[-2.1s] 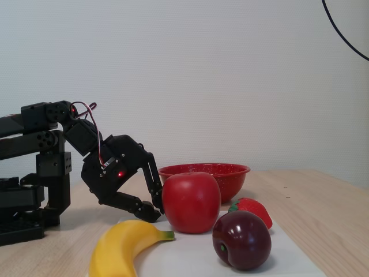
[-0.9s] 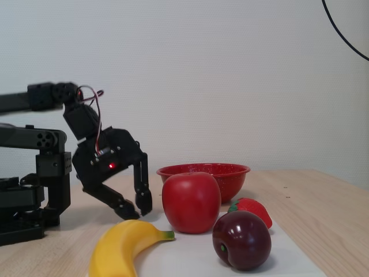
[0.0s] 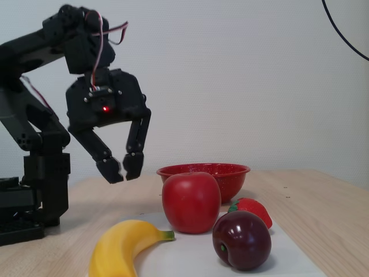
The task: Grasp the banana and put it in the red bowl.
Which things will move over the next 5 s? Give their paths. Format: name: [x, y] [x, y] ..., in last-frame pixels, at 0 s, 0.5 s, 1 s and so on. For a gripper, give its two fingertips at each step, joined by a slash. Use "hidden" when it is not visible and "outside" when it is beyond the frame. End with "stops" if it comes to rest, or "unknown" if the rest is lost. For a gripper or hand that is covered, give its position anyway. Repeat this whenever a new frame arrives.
yellow banana: [123, 249] [123, 249] [123, 249] [123, 249] [123, 249] [123, 249] [123, 249] [124, 216] [125, 183] [151, 146] [214, 104]
black robot gripper: [119, 181]/[129, 179] [101, 184]/[108, 184] [88, 204]/[125, 205] [75, 225]/[143, 227] [67, 244]/[157, 247] [78, 256]/[159, 259] [90, 268]/[161, 271] [90, 235]/[157, 234] [90, 202]/[153, 197] [117, 168]/[169, 159] [183, 131]/[218, 120]

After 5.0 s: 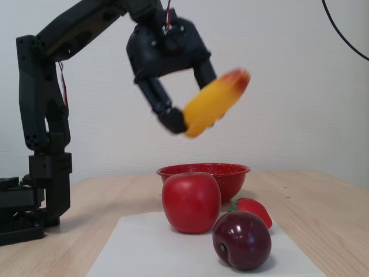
yellow banana: [214, 104] [200, 118] [185, 132] [202, 148] [220, 162] [217, 167] [213, 167] stops
black robot gripper: [183, 131]/[218, 120] [172, 139]/[202, 127] [160, 147]/[185, 135] [176, 162]/[197, 148] [177, 170]/[202, 154] [184, 138]/[190, 134] [168, 103]/[175, 98] [164, 131]/[170, 125] [192, 161]/[197, 153] [194, 181]/[198, 173] [161, 219]/[167, 213]

